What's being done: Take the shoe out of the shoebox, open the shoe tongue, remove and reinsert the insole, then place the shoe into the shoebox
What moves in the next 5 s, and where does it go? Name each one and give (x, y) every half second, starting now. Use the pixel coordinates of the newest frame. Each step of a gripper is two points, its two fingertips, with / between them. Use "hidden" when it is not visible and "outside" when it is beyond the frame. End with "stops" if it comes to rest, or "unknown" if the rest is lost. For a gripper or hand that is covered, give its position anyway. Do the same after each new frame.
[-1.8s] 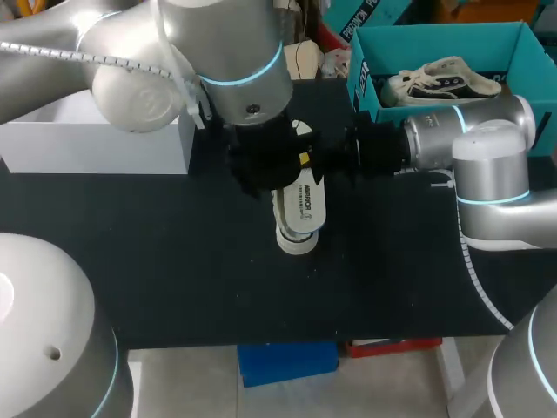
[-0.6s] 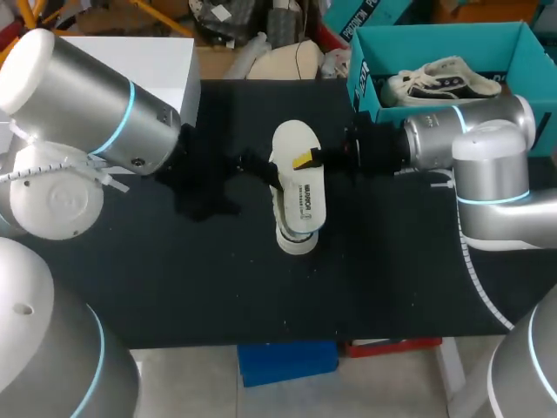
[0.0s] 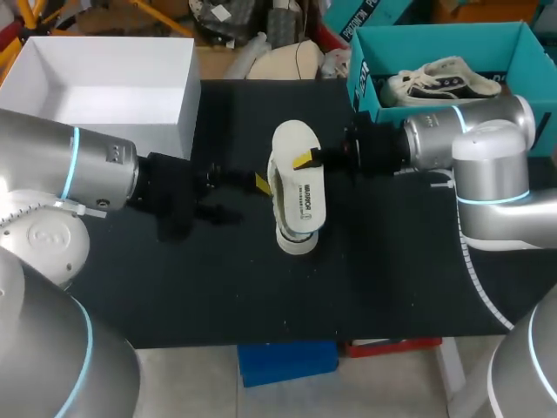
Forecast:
white insole with blue underside: (299, 176) (299, 176) (299, 176) (299, 176) (300, 176) (301, 177) (288, 198) (277, 210) (262, 224) (261, 245) (274, 242)
robot's left gripper: (269, 193)/(244, 217) (262, 189)/(256, 216) (281, 186)/(282, 209) (295, 181)/(295, 193) (303, 178)/(304, 185) (307, 183)/(307, 185) (291, 206)/(290, 209) (281, 216)/(280, 218) (267, 229)/(265, 232) (264, 250)/(262, 253) (276, 253)/(274, 256)
robot's right gripper: (292, 166)/(292, 168) (292, 166)/(292, 168) (292, 166)/(292, 168) (292, 166)/(292, 168) (292, 166)/(292, 168) (295, 157)/(296, 164) (300, 167)/(314, 191) (310, 174)/(332, 198) (318, 183)/(342, 203) (342, 197)/(369, 219) (345, 200)/(373, 223)

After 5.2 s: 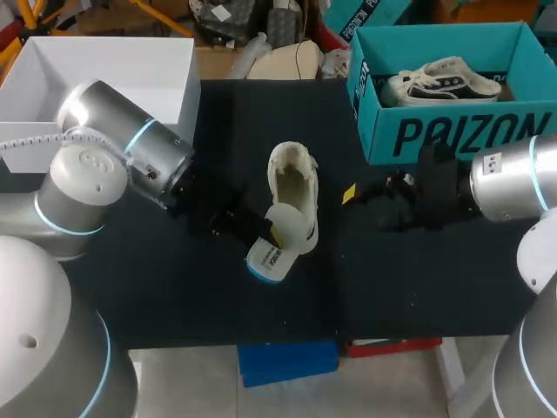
white insole with blue underside: (278, 241) (288, 227) (291, 221) (293, 215) (295, 210) (296, 206) (296, 200) (297, 192) (297, 197) stops
robot's left gripper: (281, 248)/(279, 250) (289, 234)/(287, 236) (297, 222)/(295, 224) (305, 213)/(296, 221) (302, 222)/(288, 236) (291, 236)/(289, 239) (295, 220)/(293, 222) (297, 209)/(294, 212) (297, 217)/(294, 218) (299, 220)/(296, 222) (318, 197)/(290, 212)

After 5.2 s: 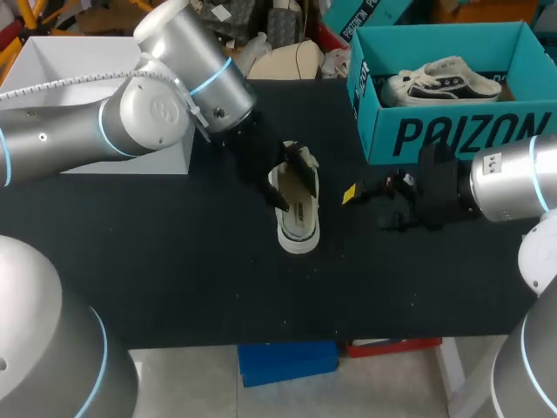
robot's left gripper: (316, 196)/(290, 209) (286, 213)/(286, 213) (290, 230)/(290, 230) (295, 236)/(295, 236) (310, 194)/(310, 194) (291, 129)/(291, 129) (293, 134)/(293, 134) (299, 171)/(299, 171) (300, 177)/(300, 177) (288, 162)/(279, 170) (275, 171)/(257, 175)

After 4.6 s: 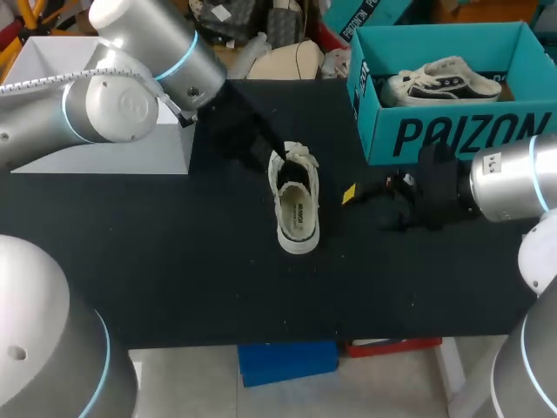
black and white canvas shoe: (295, 198) (295, 198) (295, 198) (295, 198) (298, 196) (304, 169) (285, 129) (210, 94) (154, 76) (129, 66) (104, 56)
white insole with blue underside: (296, 199) (296, 199) (296, 199) (296, 199) (299, 198) (304, 173) (287, 132) (213, 98) hidden hidden hidden
robot's left gripper: (285, 160)/(270, 170) (276, 173)/(260, 176) (279, 191)/(263, 192) (279, 199)/(266, 200) (280, 201)/(278, 201) (290, 176)/(288, 176) (278, 128)/(276, 129) (195, 107)/(194, 109) (134, 97)/(134, 99) (132, 97)/(131, 99) (98, 74)/(98, 76)

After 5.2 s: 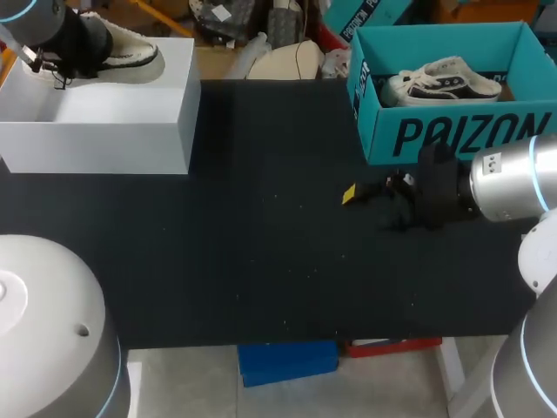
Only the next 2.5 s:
black and white canvas shoe: (94, 52) (98, 75) (102, 98) (107, 114) stops
robot's left gripper: (94, 73)/(94, 75) (97, 93)/(96, 94) (105, 112)/(104, 113) (105, 121)/(103, 127) (110, 79)/(102, 109) (116, 60)/(126, 89)

